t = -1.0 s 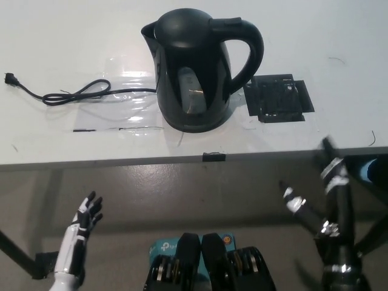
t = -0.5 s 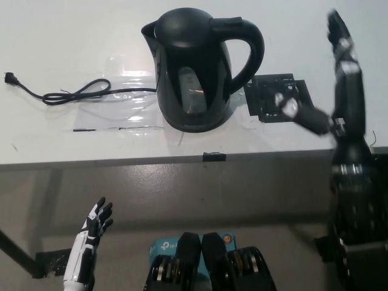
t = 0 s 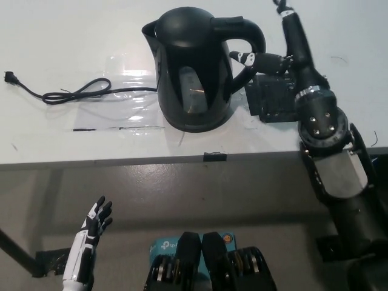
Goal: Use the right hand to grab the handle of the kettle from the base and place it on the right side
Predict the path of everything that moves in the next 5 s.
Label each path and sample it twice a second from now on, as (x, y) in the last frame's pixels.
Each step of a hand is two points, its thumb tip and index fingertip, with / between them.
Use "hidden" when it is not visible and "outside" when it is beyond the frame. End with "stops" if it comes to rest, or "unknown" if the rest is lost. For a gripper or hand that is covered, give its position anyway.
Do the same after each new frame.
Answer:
black electric kettle: (196, 69) (196, 69) (196, 66) (194, 57) (196, 42) (238, 3) (292, 23) (290, 57) (273, 56) stops
left hand: (89, 217)/(103, 196) (89, 215)/(104, 195) (88, 214)/(103, 194) (87, 212)/(102, 192) (84, 210)/(99, 189) (82, 209)/(98, 188) (82, 209)/(98, 189) (82, 212)/(97, 191) (81, 211)/(96, 191) (79, 210)/(94, 190) (79, 208)/(95, 188)
right hand: (230, 54)/(275, 0) (230, 52)/(261, 0) (232, 37)/(255, 0) (232, 29)/(236, 0) (236, 16)/(241, 0) (297, 0)/(306, 0) (343, 1)/(354, 0) (333, 42)/(345, 15) (306, 56)/(336, 9) (295, 75)/(328, 10) (300, 99)/(359, 23)

